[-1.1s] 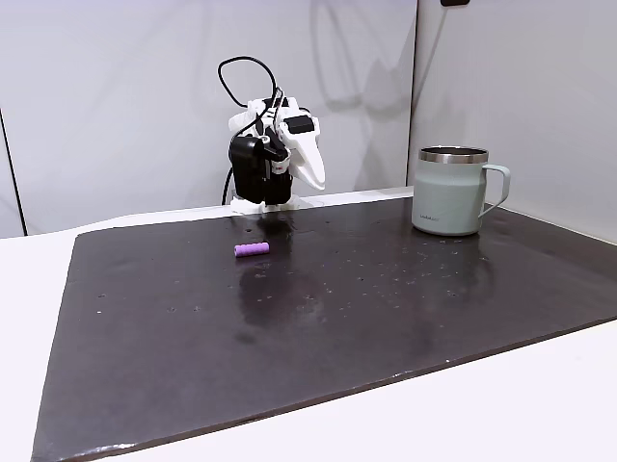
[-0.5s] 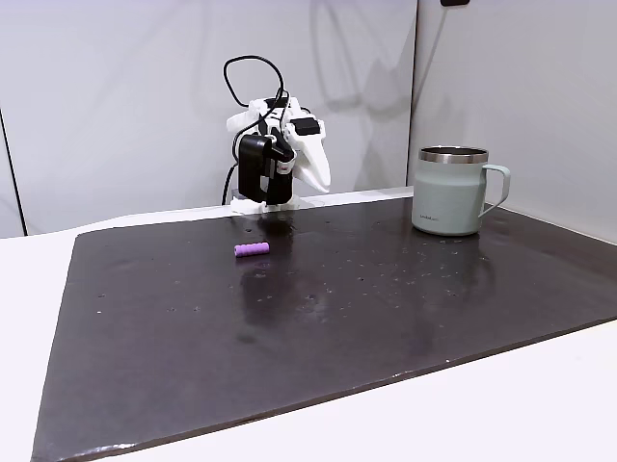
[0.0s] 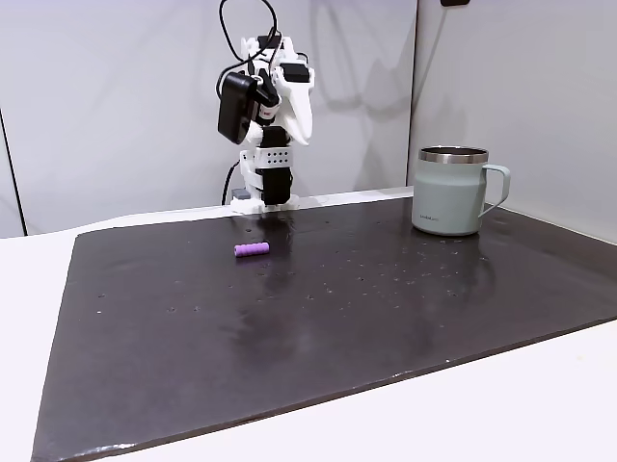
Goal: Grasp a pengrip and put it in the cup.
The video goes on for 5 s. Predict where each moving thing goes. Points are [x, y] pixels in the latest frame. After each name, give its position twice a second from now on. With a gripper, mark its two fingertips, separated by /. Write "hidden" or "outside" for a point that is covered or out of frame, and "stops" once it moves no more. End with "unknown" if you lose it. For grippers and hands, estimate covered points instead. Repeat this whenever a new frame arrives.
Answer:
purple pen grip: [252, 249] [252, 249] [252, 249] [252, 249] [252, 249] [251, 249] [250, 248] [250, 247] [254, 166] [264, 113] [335, 99]
white robot gripper: [309, 140]/[307, 144] [268, 121]/[261, 134] [264, 161]/[261, 162] [254, 200]/[249, 196] [256, 230]/[247, 221] [258, 242]/[250, 232] [258, 246]/[252, 237] [258, 250]/[254, 243] [262, 170]/[258, 165] [272, 115]/[268, 111] [345, 99]/[337, 96]

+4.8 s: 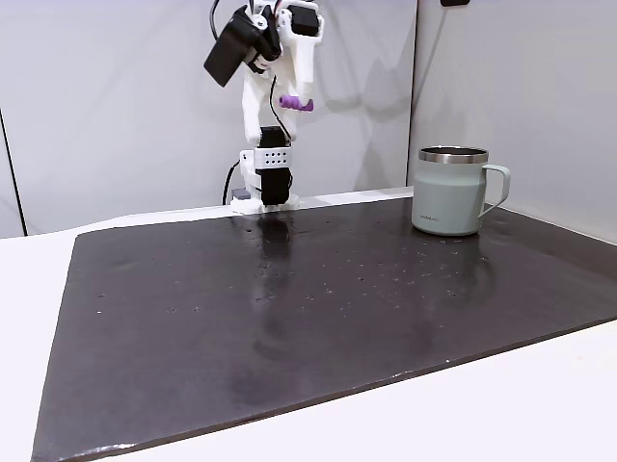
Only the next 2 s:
purple pen grip: [296, 103] [393, 92] [443, 110] hidden hidden
white robot gripper: [306, 104]/[299, 101] [403, 92]/[393, 90] [451, 110]/[441, 106] [476, 100]/[442, 105] [496, 91]/[443, 104]

